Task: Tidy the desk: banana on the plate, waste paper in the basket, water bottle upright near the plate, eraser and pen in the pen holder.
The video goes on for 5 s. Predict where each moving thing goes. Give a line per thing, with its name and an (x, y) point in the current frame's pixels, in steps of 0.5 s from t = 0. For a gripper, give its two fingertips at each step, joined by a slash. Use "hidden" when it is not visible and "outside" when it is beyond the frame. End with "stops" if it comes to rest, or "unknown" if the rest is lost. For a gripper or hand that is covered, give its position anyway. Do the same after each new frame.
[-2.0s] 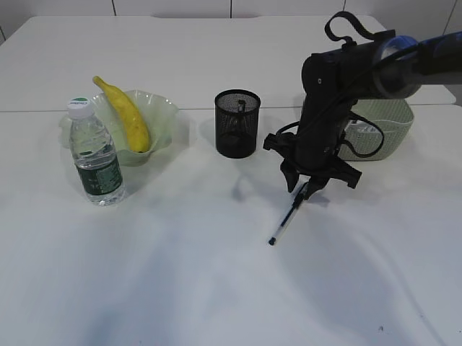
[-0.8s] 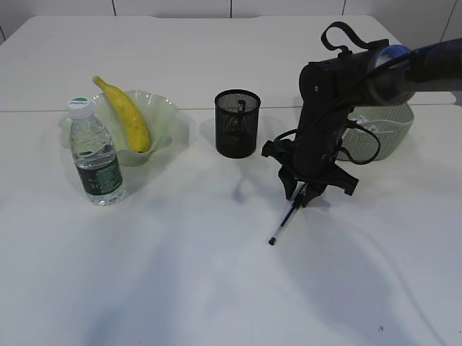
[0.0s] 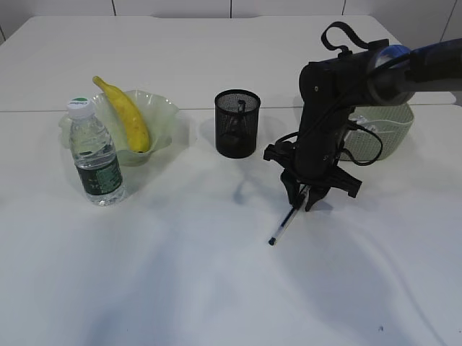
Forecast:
black and clear pen: (289, 213) (289, 213) (289, 212) (289, 206) (289, 184) (296, 148) (294, 101) (287, 74) (281, 52) (266, 29) (249, 17)
robot's right gripper: (294, 202)/(307, 208) (295, 201)/(303, 205) (297, 201)/(300, 203) (297, 201)/(300, 202) (290, 170)/(294, 172) (297, 132)/(301, 133) (299, 80)/(303, 80) (292, 53)/(296, 53) (282, 28)/(286, 27) (268, 3)/(272, 2) outside

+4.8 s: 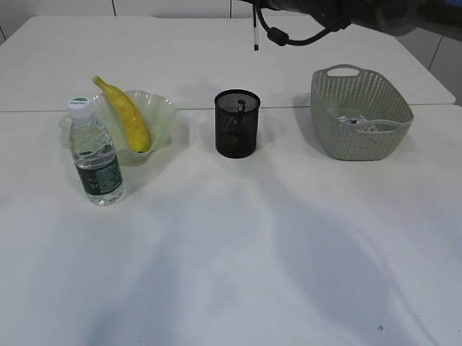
black and clear pen: (255, 13) (235, 25) (230, 22) (226, 39) (225, 53) (222, 52) (224, 57) (229, 61) (233, 65) (237, 70) (233, 108)
robot's right gripper: outside (233, 5)/(237, 4) (228, 1)/outside (222, 18)/(225, 17) (226, 42)/(229, 40) (224, 41)/(227, 40) (226, 45)/(229, 44) (232, 53)/(235, 52) (236, 62)/(239, 61) (239, 59)/(243, 57) (238, 57)/(244, 55)

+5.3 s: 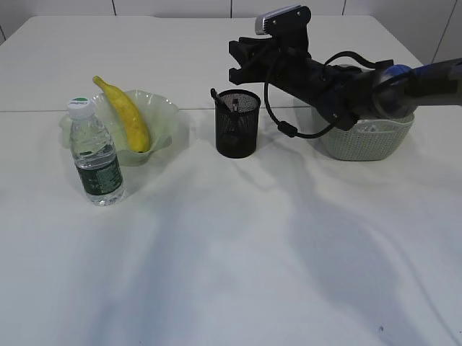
robot's right gripper: (237, 48)/(244, 45) (241, 26)/(248, 23) outside outside outside stops

